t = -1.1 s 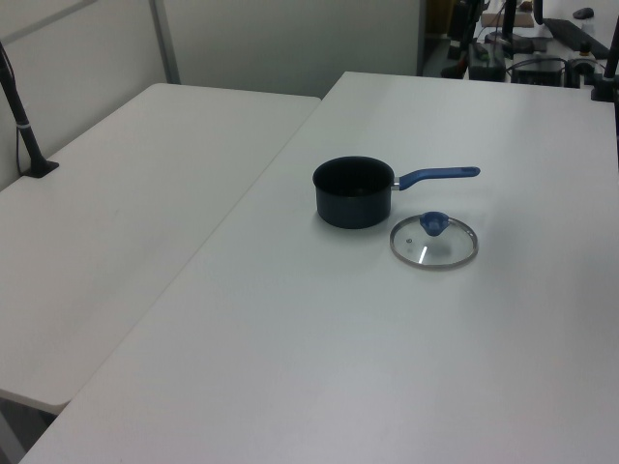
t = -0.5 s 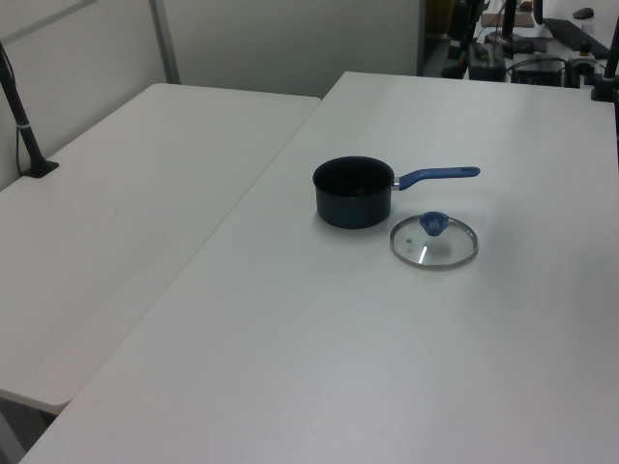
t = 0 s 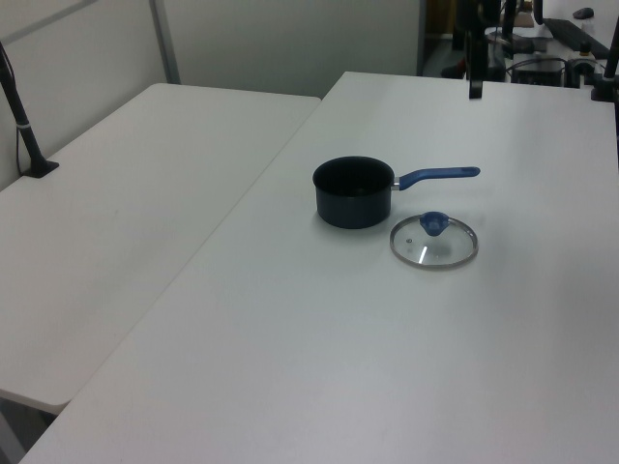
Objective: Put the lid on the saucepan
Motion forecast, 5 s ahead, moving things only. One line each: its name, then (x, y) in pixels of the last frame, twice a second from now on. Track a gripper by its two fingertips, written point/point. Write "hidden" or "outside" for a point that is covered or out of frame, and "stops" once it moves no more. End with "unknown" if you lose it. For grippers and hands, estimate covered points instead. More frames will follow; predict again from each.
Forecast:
glass lid with blue knob: (434, 240) (434, 240) (434, 240) (434, 240) (439, 237) (442, 200) (431, 154) (389, 140) (357, 165) (350, 175) (350, 176)
gripper: (473, 80)/(475, 97) (456, 162)/(453, 185) (434, 199)/(430, 224) (434, 215)/(432, 240) (433, 220)/(431, 238) (449, 184)/(450, 202) (436, 123)/(434, 137) (388, 118)/(380, 130) (361, 148)/(350, 160) (355, 155)/(342, 169) (374, 108)/(355, 124)

